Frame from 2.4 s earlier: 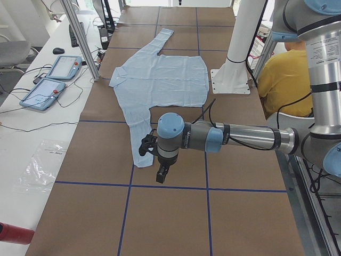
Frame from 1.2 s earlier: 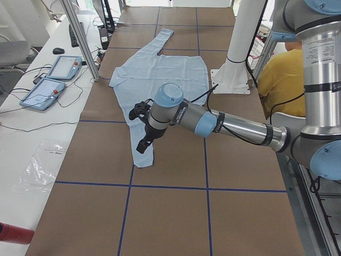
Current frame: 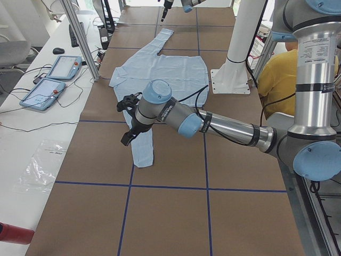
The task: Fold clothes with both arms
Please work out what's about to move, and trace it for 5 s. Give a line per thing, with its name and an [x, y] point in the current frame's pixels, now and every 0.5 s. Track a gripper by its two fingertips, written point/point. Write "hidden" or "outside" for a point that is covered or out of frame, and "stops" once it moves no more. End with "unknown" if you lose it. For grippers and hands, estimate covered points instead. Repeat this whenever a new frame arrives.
robot's right gripper: [162, 22]/[163, 19] [165, 28]/[166, 25] [166, 30]/[167, 28] [166, 31]/[167, 29] [166, 31]/[166, 30] [166, 30]/[166, 30] [165, 31]/[166, 28] [165, 31]/[165, 28] [165, 31]/[165, 29] [165, 30]/[165, 30] [162, 27]/[162, 27]

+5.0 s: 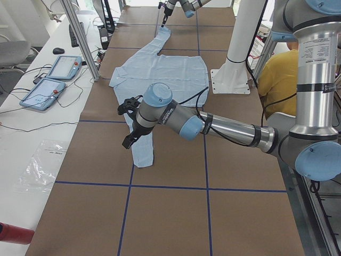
robot's left gripper: [128, 147]/[142, 135] [128, 147]/[142, 135] [128, 147]/[142, 135] [128, 147]/[142, 135] [128, 147]/[142, 135] [128, 147]/[142, 135] [126, 147]/[141, 134] [127, 148]/[140, 136] [134, 163]/[143, 148] [141, 167]/[147, 154] [145, 166]/[150, 154]
robot's right gripper: [162, 27]/[162, 27] [156, 19]/[156, 19] [147, 31]/[147, 31] [145, 50]/[145, 50] [143, 72]/[143, 72] [145, 79]/[145, 78] [138, 72]/[141, 68] [131, 43]/[134, 38] [141, 21]/[142, 16] [149, 13]/[149, 9] [151, 13]/[151, 9]

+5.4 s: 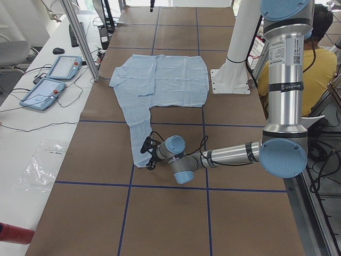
light blue shirt: [156, 90] [156, 90] [156, 90] [156, 90] [156, 90] [156, 89] [157, 88] [158, 87] [159, 84] [160, 82] [161, 81]
robot's left gripper: [147, 165]/[152, 153] [148, 166]/[153, 154] [148, 166]/[152, 155] [147, 165]/[151, 156] [148, 165]/[151, 157] [148, 164]/[151, 158] [151, 157]/[151, 157] [140, 126]/[141, 126] [132, 80]/[132, 80] [144, 58]/[144, 58] [157, 62]/[157, 62]

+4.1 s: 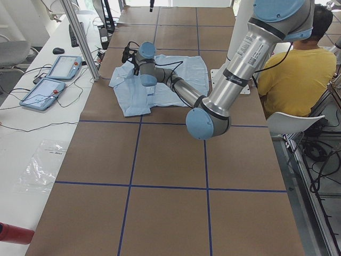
robot's left gripper: [135, 70]/[136, 70] [148, 58]/[149, 58] [160, 62]/[160, 62] [162, 64]/[164, 57] [153, 70]/[158, 61] [141, 82]/[150, 73] [139, 87]/[148, 79] stops
robot's right gripper: [151, 12]/[151, 8] [151, 12]/[151, 8] [151, 13]/[151, 8] [150, 13]/[151, 9] [151, 27]/[153, 23] [146, 51]/[147, 44] [141, 66]/[142, 57] [150, 72]/[150, 62] [154, 73]/[153, 62] [154, 71]/[153, 60] [150, 56]/[147, 46]

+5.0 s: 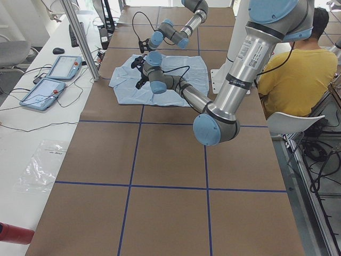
robot's left gripper: [139, 88]/[148, 79] [140, 85]/[149, 76] [151, 85]/[157, 74] [172, 87]/[176, 75] [187, 90]/[188, 78] [195, 98]/[195, 88] [197, 106]/[197, 96] [199, 107]/[199, 101] [201, 108]/[201, 102] [201, 105]/[201, 104] [199, 102]/[199, 102]
robot's right gripper: [150, 57]/[147, 47] [149, 45]/[146, 35] [158, 35]/[158, 28] [166, 31]/[168, 26] [176, 37]/[178, 33] [180, 42]/[182, 37] [181, 42]/[182, 38] [181, 43]/[182, 38] [181, 43]/[183, 39] [182, 43]/[183, 39] [184, 45]/[186, 41]

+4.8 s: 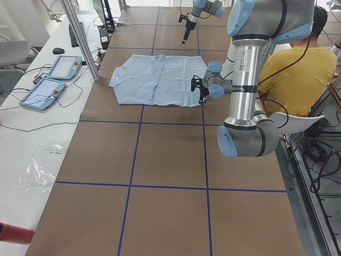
light blue shirt: [161, 81] [161, 81] [161, 81] [161, 81] [161, 81] [161, 81] [164, 78] [167, 75] [170, 72] [168, 74] [165, 77]
robot's left gripper: [200, 103]/[200, 103] [198, 101]/[198, 100] [197, 100]/[197, 100] [197, 100]/[197, 100] [196, 100]/[196, 100] [196, 100]/[196, 100] [196, 100]/[196, 100] [198, 94]/[198, 94] [210, 72]/[210, 72] [199, 65]/[200, 65] [176, 71]/[176, 71]
robot's right gripper: [183, 44]/[184, 40] [189, 49]/[190, 44] [193, 52]/[194, 49] [195, 56]/[195, 52] [196, 59]/[196, 56] [197, 60]/[197, 57] [197, 58]/[197, 58] [201, 51]/[201, 50] [207, 32]/[207, 31] [200, 26]/[200, 26] [181, 27]/[181, 27]

